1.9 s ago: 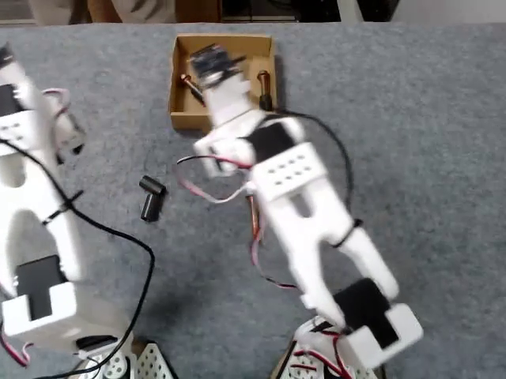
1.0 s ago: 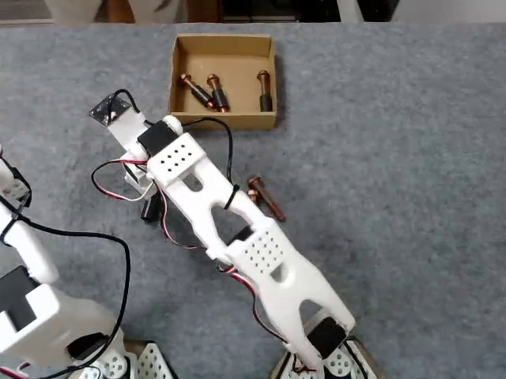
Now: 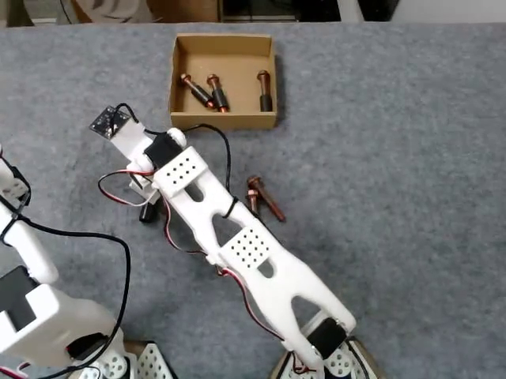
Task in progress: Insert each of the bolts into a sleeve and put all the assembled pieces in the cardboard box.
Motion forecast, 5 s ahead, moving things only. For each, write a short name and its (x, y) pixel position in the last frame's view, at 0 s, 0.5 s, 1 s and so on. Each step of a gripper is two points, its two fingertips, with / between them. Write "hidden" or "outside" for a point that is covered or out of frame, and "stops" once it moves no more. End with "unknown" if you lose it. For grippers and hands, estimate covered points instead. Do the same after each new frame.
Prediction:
black sleeve: hidden hidden hidden hidden hidden (396, 154) (401, 190) stops
copper bolt: (255, 217) (255, 217) (255, 217) (255, 217) (255, 217) (255, 217) (255, 217) (255, 217) (255, 217) (255, 216) (241, 204)
left gripper: (16, 209)/(28, 204) (16, 209)/(28, 204) (16, 209)/(28, 204) (25, 192)/(40, 186) (117, 178)/(134, 175) (238, 214)/(250, 214) (255, 207)/(278, 208) (247, 204)/(269, 204) (248, 203)/(265, 203) (249, 202)/(262, 202) (237, 189)/(247, 189)
right gripper: (150, 197)/(166, 181) (151, 196)/(165, 182) (153, 195)/(164, 184) (150, 101)/(168, 91) (283, 75)/(304, 71) (379, 161)/(412, 163) (383, 197)/(416, 199) stops

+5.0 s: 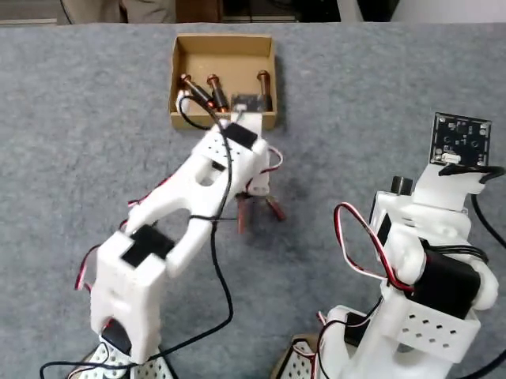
black sleeve: (401, 189) (319, 170) (248, 124) (238, 134) (220, 149) (212, 157) (212, 162) (213, 165) (215, 165) stops
copper bolt: (241, 204) (185, 142) (134, 129) (161, 118) (176, 122) (187, 126) (196, 131) (202, 135) (204, 135) stops
left gripper: (237, 189)/(247, 189) (179, 126)/(194, 126) (117, 118)/(137, 116) (142, 103)/(161, 99) (156, 109)/(175, 105) (168, 113)/(187, 111) (178, 117)/(198, 117) (185, 119)/(205, 121) (188, 119)/(208, 121) (191, 120)/(210, 121) (193, 122)/(212, 123)
right gripper: (383, 197)/(416, 199) (307, 178)/(332, 173) (236, 130)/(258, 122) (227, 137)/(247, 131) (210, 153)/(228, 145) (203, 162)/(220, 152) (201, 166)/(219, 155) (201, 168)/(219, 156) (203, 168)/(221, 157) stops

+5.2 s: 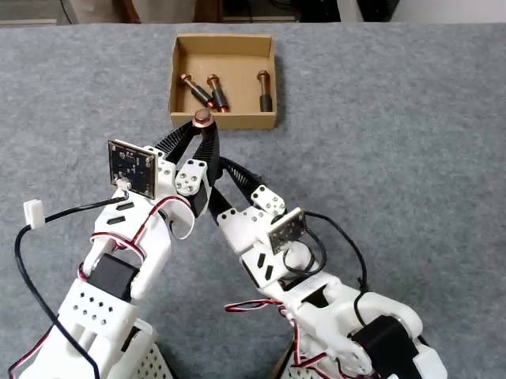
black sleeve: (217, 168) hidden hidden (223, 156) (253, 96) (246, 54) hidden (252, 90) stops
copper bolt: (207, 138) (210, 156) (212, 158) (222, 156) (254, 95) (247, 55) hidden (252, 93) stops
left gripper: (194, 122)/(213, 123) (195, 131)/(221, 131) (196, 132)/(228, 135) (171, 118)/(200, 118) (91, 80)/(97, 80) (84, 79)/(92, 79) (83, 77)/(96, 75) (40, 69)/(62, 59) (22, 63)/(36, 59) stops
right gripper: (205, 171)/(222, 160) (205, 171)/(223, 160) (205, 171)/(224, 160) (213, 158)/(232, 150) (242, 97)/(263, 92) (235, 56)/(257, 54) (233, 51)/(261, 52) (194, 126)/(220, 117) (144, 220)/(172, 208) (138, 222)/(170, 208) (137, 220)/(169, 206)

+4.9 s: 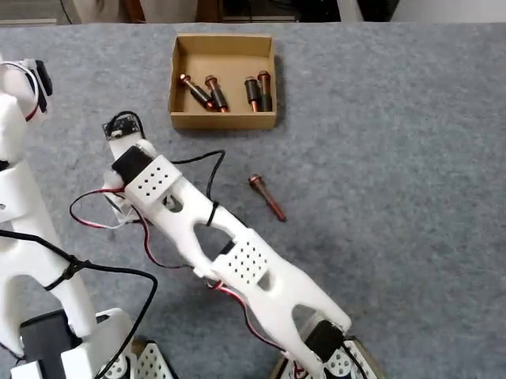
black sleeve: hidden hidden hidden hidden hidden hidden hidden hidden hidden (357, 188) (369, 187)
left gripper: (24, 65)/(40, 61) (24, 65)/(40, 61) (24, 65)/(40, 61) (24, 65)/(40, 61) (24, 65)/(40, 61) (25, 65)/(41, 61) (25, 65)/(41, 61) (54, 90)/(70, 84) (169, 144)/(187, 136) (225, 170)/(243, 162) (250, 190)/(272, 178)
right gripper: (137, 220)/(168, 206) (138, 217)/(169, 206) (138, 217)/(169, 207) (140, 214)/(166, 210) (145, 208)/(164, 208) (151, 208)/(168, 208) (155, 204)/(173, 204) (211, 140)/(230, 141) (327, 149)/(346, 152) (346, 173)/(365, 179) (362, 178)/(381, 185)

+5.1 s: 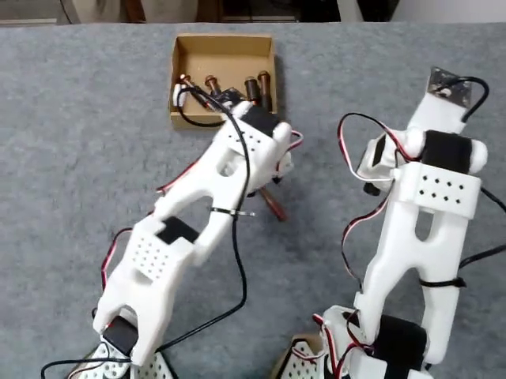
black sleeve: (372, 187) (375, 187) (378, 188) (375, 185) (356, 180) (289, 175) (247, 161) (235, 163) (232, 175) stops
copper bolt: (267, 197) (268, 197) (268, 197) (260, 163) (231, 105) (151, 46) (148, 46) (184, 102) (219, 132) (226, 143) (228, 150)
left gripper: (253, 193)/(276, 181) (254, 191)/(272, 181) (256, 189)/(269, 181) (250, 152)/(261, 147) (221, 88)/(234, 84) (134, 21)/(154, 15) (122, 23)/(145, 16) (164, 81)/(187, 77) (198, 113)/(221, 115) (208, 122)/(231, 125) (211, 129)/(234, 135)
right gripper: (365, 178)/(384, 186) (368, 178)/(387, 186) (371, 178)/(390, 186) (364, 181)/(388, 186) (340, 184)/(370, 184) (277, 176)/(299, 171) (235, 160)/(257, 155) (223, 164)/(244, 156) (221, 178)/(242, 167) stops

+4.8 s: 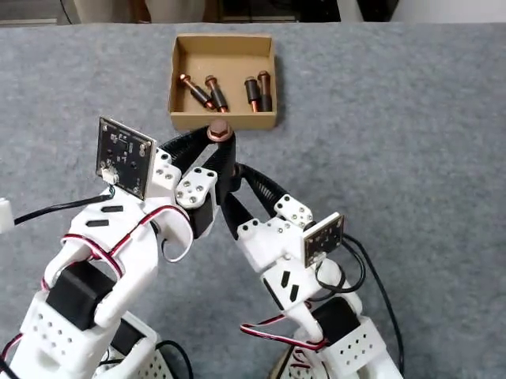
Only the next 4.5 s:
black sleeve: (232, 177) (232, 177) (232, 178) hidden hidden hidden (232, 178) (234, 170) (239, 127) (229, 84)
copper bolt: (227, 149) (229, 152) (233, 144) (234, 149) (234, 154) (235, 161) (234, 175) (235, 167) (240, 124) (229, 81)
left gripper: (210, 129)/(232, 133) (213, 130)/(236, 137) (221, 122)/(244, 130) (222, 127)/(249, 135) (223, 132)/(255, 140) (221, 136)/(257, 144) (210, 136)/(246, 145) (140, 119)/(150, 120) (95, 153)/(105, 154) (77, 167)/(86, 168)
right gripper: (221, 178)/(241, 167) (221, 178)/(241, 168) (221, 178)/(242, 168) (221, 178)/(242, 168) (221, 178)/(242, 168) (221, 178)/(243, 168) (221, 178)/(243, 168) (222, 168)/(246, 160) (226, 125)/(251, 119) (217, 85)/(239, 79)

